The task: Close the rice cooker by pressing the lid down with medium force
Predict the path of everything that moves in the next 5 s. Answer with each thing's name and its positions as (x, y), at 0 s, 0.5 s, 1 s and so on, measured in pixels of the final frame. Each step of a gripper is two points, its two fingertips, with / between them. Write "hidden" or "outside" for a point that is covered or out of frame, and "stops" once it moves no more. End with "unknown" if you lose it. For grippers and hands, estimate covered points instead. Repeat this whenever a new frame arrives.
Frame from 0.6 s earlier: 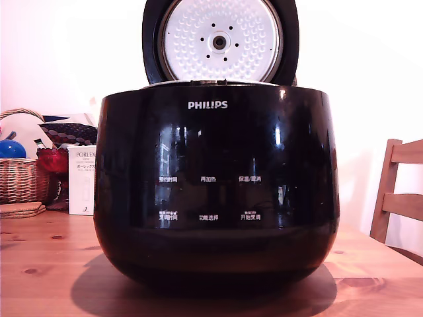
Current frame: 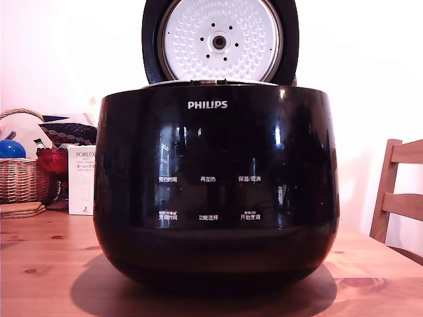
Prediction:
black rice cooker lid: (220, 38) (220, 38) (219, 38) (218, 37) (218, 37) (217, 37) (216, 38) (216, 39) (216, 41) (216, 45) (217, 53)
black robot gripper: outside outside (178, 20)/(173, 15) (185, 22)/(180, 17) (197, 26)/(191, 20) (202, 29)/(195, 22) (202, 31)/(195, 24) (195, 32)/(188, 25) (184, 32)/(176, 26) (177, 38)/(168, 31) (174, 46)/(166, 38)

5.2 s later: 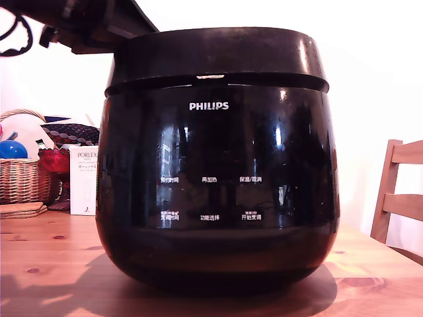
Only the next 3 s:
black robot gripper: (173, 49)/(167, 41) (175, 49)/(169, 41) (179, 48)/(174, 41) (187, 48)/(182, 42) (188, 46)/(183, 38) (200, 46)/(196, 38) outside

